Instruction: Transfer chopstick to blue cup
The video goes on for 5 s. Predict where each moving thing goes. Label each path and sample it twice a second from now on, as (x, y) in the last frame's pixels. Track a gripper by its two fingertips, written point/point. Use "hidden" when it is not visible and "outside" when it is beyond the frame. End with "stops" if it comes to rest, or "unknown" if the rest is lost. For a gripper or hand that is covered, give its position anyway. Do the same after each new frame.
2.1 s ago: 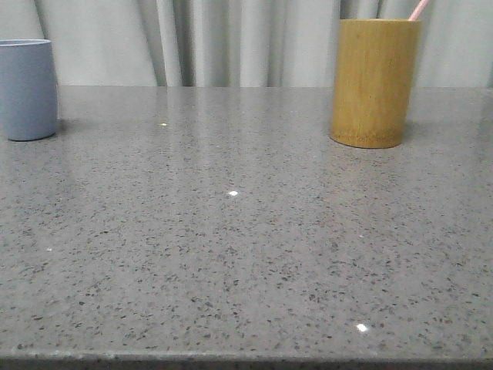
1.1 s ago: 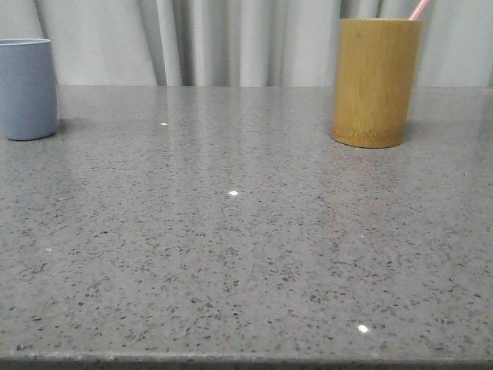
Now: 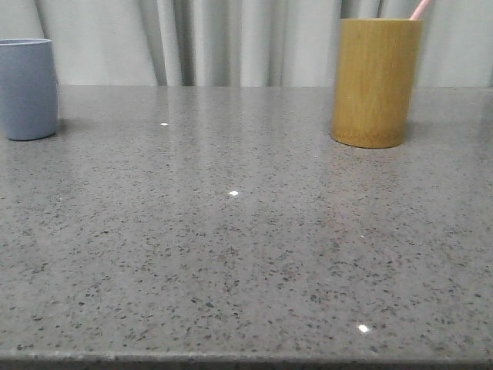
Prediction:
blue cup: (24, 89) (24, 89) (24, 89) (24, 89) (35, 81) (64, 59) (93, 37) (186, 65) (216, 92) (219, 96) (224, 97)
black gripper: outside outside outside outside (9, 18)/(15, 15) (32, 16)/(39, 12) (54, 13)/(64, 8) (149, 42)/(160, 39) (179, 65)/(191, 62) (182, 69)/(195, 66) (171, 69)/(212, 60)

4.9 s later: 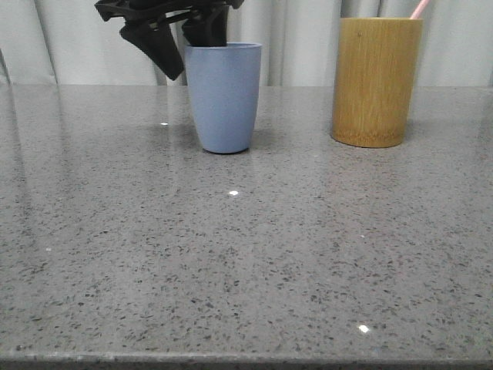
pink chopstick: (398, 45) (398, 45) (398, 45) (398, 45) (398, 45) (398, 45) (398, 45) (398, 45) (396, 41) (386, 22) (377, 2)
black gripper: (174, 79)/(211, 70) (156, 26)/(215, 22) outside outside outside outside outside outside outside outside outside

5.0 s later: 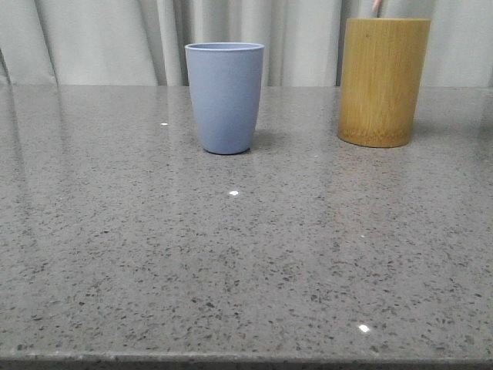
pink chopstick: (377, 2) hidden hidden (230, 38) (234, 44) stops

